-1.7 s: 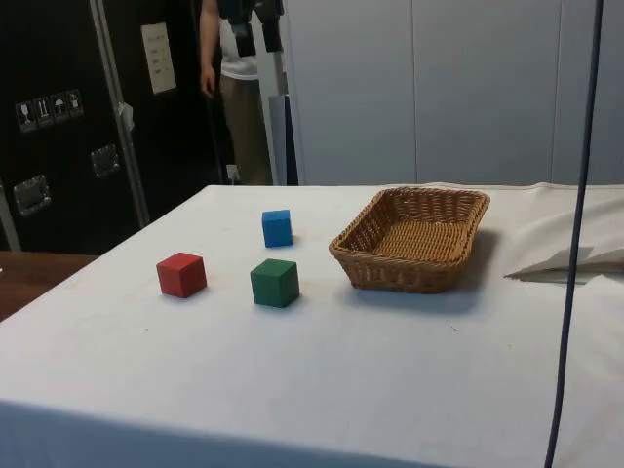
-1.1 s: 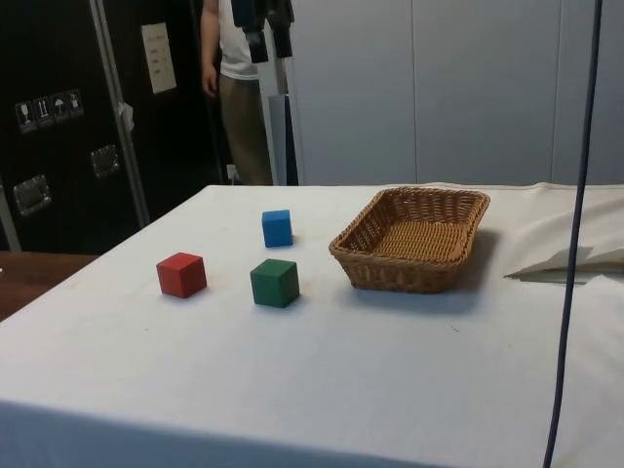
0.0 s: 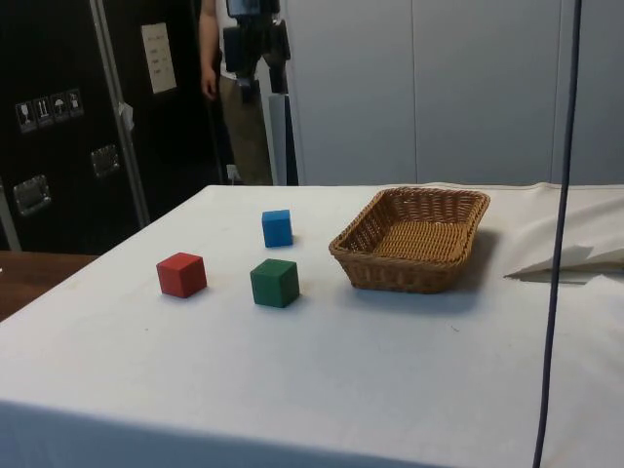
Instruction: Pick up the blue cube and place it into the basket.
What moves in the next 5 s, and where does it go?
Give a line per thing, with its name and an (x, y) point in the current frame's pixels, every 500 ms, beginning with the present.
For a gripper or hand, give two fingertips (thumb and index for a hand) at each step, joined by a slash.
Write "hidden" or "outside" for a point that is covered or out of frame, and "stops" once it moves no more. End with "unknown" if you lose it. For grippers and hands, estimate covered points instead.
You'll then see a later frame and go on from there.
black robot gripper: (251, 100)/(280, 93) (245, 121)/(273, 110) (239, 142)/(266, 127) (236, 160)/(257, 141) (237, 171)/(250, 149) (242, 179)/(252, 157) (253, 193)/(259, 169) (263, 206)/(267, 181) (269, 216)/(272, 190) (273, 224)/(276, 199) (273, 230)/(277, 205)

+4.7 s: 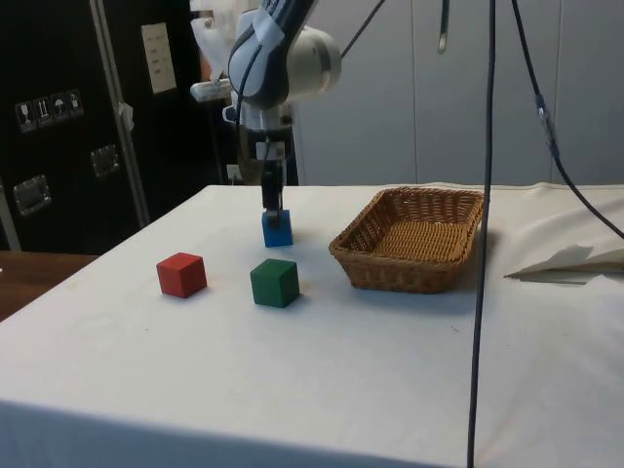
blue cube: (277, 228) (277, 228) (277, 228) (276, 227) (275, 226) (273, 199) (272, 172) (274, 145) (275, 131) (282, 128) (289, 125)
black robot gripper: (274, 227)/(277, 202) (273, 232)/(277, 206) (272, 237)/(277, 211) (271, 239)/(277, 215) (271, 237)/(276, 219) (268, 211)/(274, 195) (267, 184)/(274, 170) (269, 157)/(277, 144) (269, 141)/(278, 130) (275, 139)/(285, 128) (282, 136)/(292, 125)
human hand: (214, 94)/(211, 100) (215, 93)/(212, 100) (217, 93)/(214, 100) (218, 93)/(215, 100) (218, 93)/(215, 100) (223, 91)/(221, 98) (229, 87)/(228, 95) (217, 94)/(215, 100) (222, 99)/(219, 107) (219, 57)/(217, 63) outside

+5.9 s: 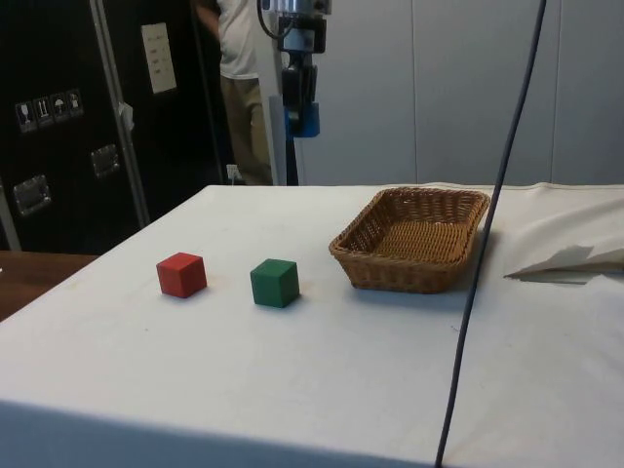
blue cube: (302, 120) (319, 119) (339, 119) (360, 121) (385, 123) (402, 127) (409, 134) (412, 151) (413, 176) (416, 203) (419, 223)
black robot gripper: (295, 131)/(305, 119) (313, 131)/(322, 119) (332, 131)/(340, 119) (354, 133)/(361, 121) (379, 135)/(385, 122) (397, 140)/(403, 126) (404, 146)/(409, 133) (407, 163)/(412, 149) (408, 189)/(413, 173) (411, 217)/(416, 199) (414, 238)/(419, 219)

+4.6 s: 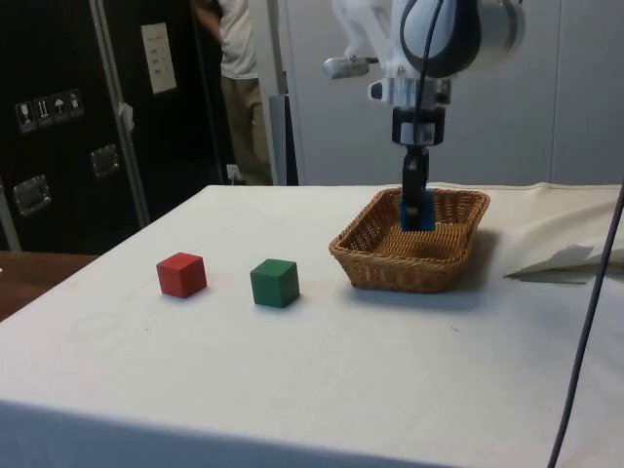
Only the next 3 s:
blue cube: (417, 210) (420, 228) (423, 234) stops
black robot gripper: (412, 224)/(417, 206) (414, 243)/(419, 223) (414, 242)/(420, 214) (405, 223)/(413, 197) (392, 198)/(401, 179) (367, 176)/(378, 162) (339, 154)/(352, 146)

